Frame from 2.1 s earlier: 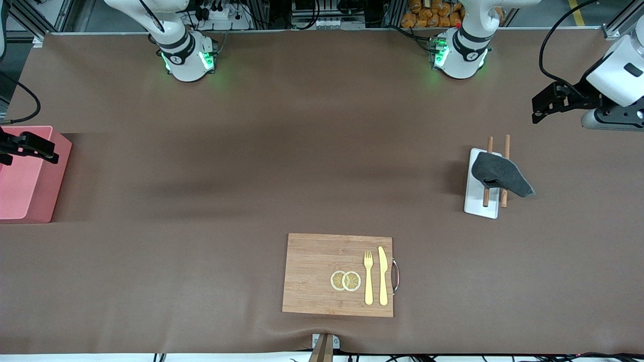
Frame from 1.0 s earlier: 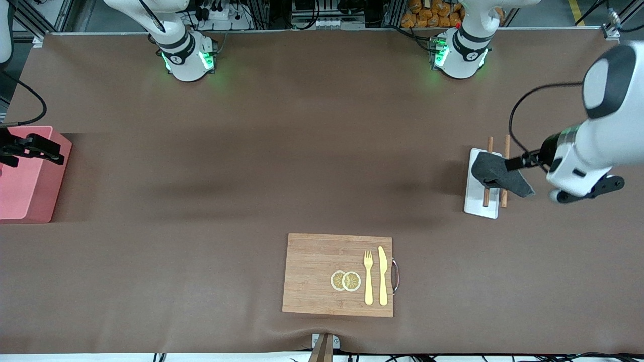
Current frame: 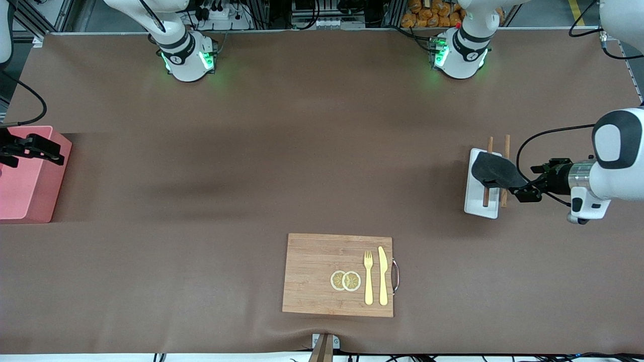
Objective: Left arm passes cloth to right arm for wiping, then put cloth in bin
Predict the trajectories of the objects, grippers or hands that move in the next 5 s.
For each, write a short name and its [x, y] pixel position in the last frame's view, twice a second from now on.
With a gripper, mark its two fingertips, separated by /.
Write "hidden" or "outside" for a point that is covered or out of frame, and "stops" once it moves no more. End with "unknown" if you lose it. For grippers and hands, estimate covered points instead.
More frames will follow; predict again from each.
dark grey and pink cloth: [500, 174] [500, 174] [500, 174] [501, 177] [478, 174] [421, 165] [342, 166] [292, 165] [277, 164] stops
robot's left gripper: [513, 191]/[532, 171] [498, 185]/[517, 166] [497, 177]/[509, 167] [504, 172]/[504, 171] [511, 171]/[511, 171] [434, 159]/[435, 159] [341, 158]/[341, 157] [291, 156]/[292, 156] [267, 148]/[267, 147] stops
robot's right gripper: [19, 163]/[61, 161] [23, 165]/[65, 163] [26, 166]/[67, 163] [25, 166]/[67, 164] [22, 166]/[64, 164] [54, 157]/[85, 150] [124, 142]/[146, 153] [176, 123]/[190, 151] [227, 129]/[238, 161] [241, 134]/[249, 160] [262, 146]/[264, 153]

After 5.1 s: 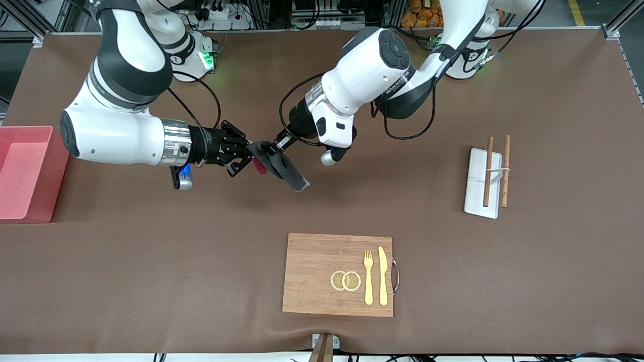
dark grey and pink cloth: [276, 165] [272, 163] [272, 182] [219, 191] [151, 198] [98, 203] [135, 204] [184, 202] [196, 201] [116, 195] [40, 183]
robot's left gripper: [268, 151]/[269, 150] [268, 156]/[273, 151] [328, 200]/[339, 175] [444, 227]/[453, 196] [485, 211]/[501, 184] [498, 194]/[522, 172] [522, 169]/[555, 155] [539, 136]/[579, 137] [542, 122]/[588, 128] stops
robot's right gripper: [262, 149]/[263, 152] [258, 152]/[259, 154] [256, 170]/[257, 171] [240, 195]/[241, 195] [149, 202]/[150, 202] [73, 202]/[75, 202] [116, 206]/[117, 206] [187, 207]/[188, 207] [192, 202]/[193, 202] [101, 197]/[102, 197] [7, 175]/[9, 175]

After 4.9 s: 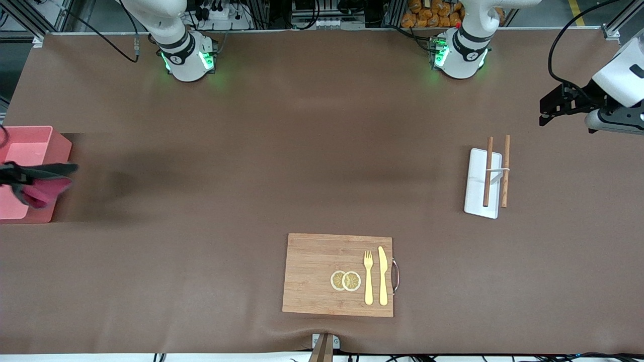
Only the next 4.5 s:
dark grey and pink cloth: [42, 183] [34, 183] [26, 183] stops
robot's right gripper: [30, 182]/[32, 182] outside [1, 178]/[6, 175] outside/[5, 179] [9, 200]/[40, 190] [55, 201]/[88, 198] [76, 189]/[111, 190] [61, 176]/[96, 177] [50, 172]/[85, 173] [55, 167]/[91, 168]

